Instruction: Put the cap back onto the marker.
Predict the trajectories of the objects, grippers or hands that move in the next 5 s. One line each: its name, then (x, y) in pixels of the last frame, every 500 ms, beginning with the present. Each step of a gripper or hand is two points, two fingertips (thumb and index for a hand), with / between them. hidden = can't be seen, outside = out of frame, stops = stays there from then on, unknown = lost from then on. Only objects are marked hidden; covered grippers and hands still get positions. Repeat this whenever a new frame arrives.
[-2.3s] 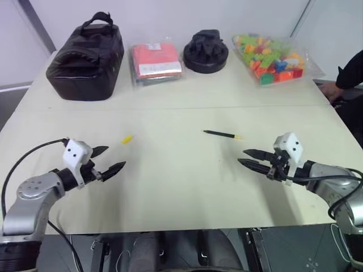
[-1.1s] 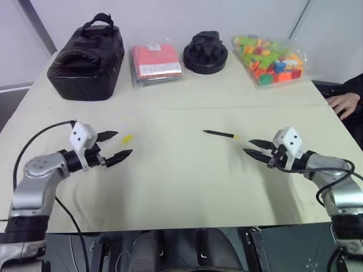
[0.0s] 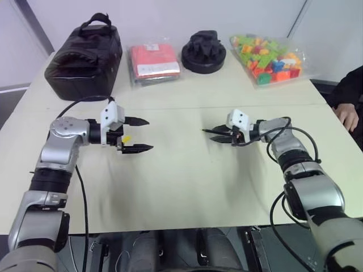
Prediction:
black marker: (223, 134) (223, 134) (222, 135) (211, 129) (203, 131) (202, 133) (202, 131) (203, 131) (208, 126) (208, 122) (204, 121)
yellow marker cap: (126, 139) (126, 139) (126, 139) (126, 139) (126, 139) (126, 139) (126, 139) (127, 139) (134, 124) (155, 117) (167, 120)
left gripper: (150, 123)/(154, 147) (151, 123)/(155, 147) (151, 125)/(156, 148) (131, 119)/(141, 140) (115, 122)/(128, 139) (116, 129)/(129, 144) (118, 131)/(132, 145) (125, 135)/(131, 143) (135, 122)/(137, 126) (156, 115)/(158, 120) (169, 118)/(170, 123)
right gripper: (211, 130)/(209, 138) (212, 130)/(210, 138) (210, 132)/(209, 137) (199, 124)/(199, 127) (191, 125)/(191, 130) (191, 128)/(190, 132) (191, 125)/(190, 130) (192, 125)/(191, 130) (197, 121)/(196, 126) (196, 117)/(196, 122) (193, 117)/(192, 123)
human hand: (332, 109)/(336, 118) (334, 111)/(341, 124) outside outside outside outside outside outside outside outside outside

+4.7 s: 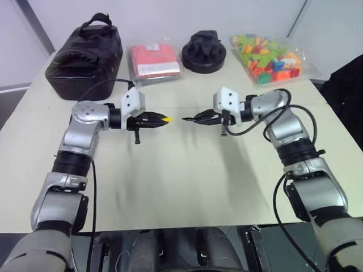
black marker: (206, 121) (203, 121) (201, 122) (200, 123) (198, 126) (196, 128) (196, 130) (195, 135) (192, 137) (186, 140) (181, 142)
yellow marker cap: (166, 120) (168, 120) (170, 120) (172, 121) (174, 124) (173, 126) (174, 127) (175, 131) (172, 132) (166, 134) (161, 137)
left gripper: (167, 117)/(168, 122) (170, 118)/(171, 123) (171, 118)/(172, 124) (174, 120)/(175, 125) (176, 122)/(175, 127) (175, 124)/(174, 129) (175, 125)/(175, 131) (176, 129)/(175, 135) (173, 130)/(172, 136) (166, 132)/(166, 138) (161, 135)/(160, 141)
right gripper: (194, 117)/(194, 122) (192, 118)/(191, 123) (190, 119)/(189, 124) (190, 120)/(189, 125) (188, 122)/(188, 128) (187, 125)/(187, 130) (187, 126)/(187, 131) (186, 132)/(186, 137) (183, 134)/(183, 139) (178, 135)/(177, 141) (173, 138)/(173, 144)

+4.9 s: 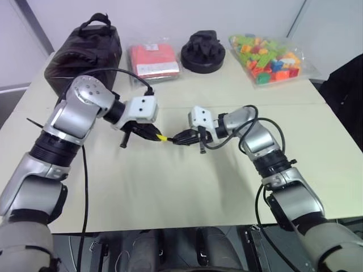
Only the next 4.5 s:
black marker: (181, 142) (180, 143) (179, 144) (180, 144) (185, 144) (187, 143) (194, 137) (227, 128) (259, 135) (280, 142)
yellow marker cap: (161, 137) (159, 139) (159, 139) (161, 141) (167, 140) (169, 140) (175, 131) (209, 120) (242, 123) (263, 128)
left gripper: (162, 135)/(161, 141) (159, 137)/(159, 143) (160, 137)/(159, 143) (162, 138)/(161, 144) (167, 138)/(167, 143) (169, 137)/(169, 143) (171, 130)/(173, 151) (152, 115)/(161, 136) (130, 117)/(150, 127) (119, 122)/(146, 126)
right gripper: (173, 138)/(173, 143) (171, 139)/(171, 145) (170, 140)/(170, 146) (172, 141)/(171, 146) (176, 140)/(175, 145) (177, 140)/(177, 145) (184, 132)/(184, 137) (217, 123)/(217, 128) (250, 128)/(249, 132) (271, 133)/(267, 138)

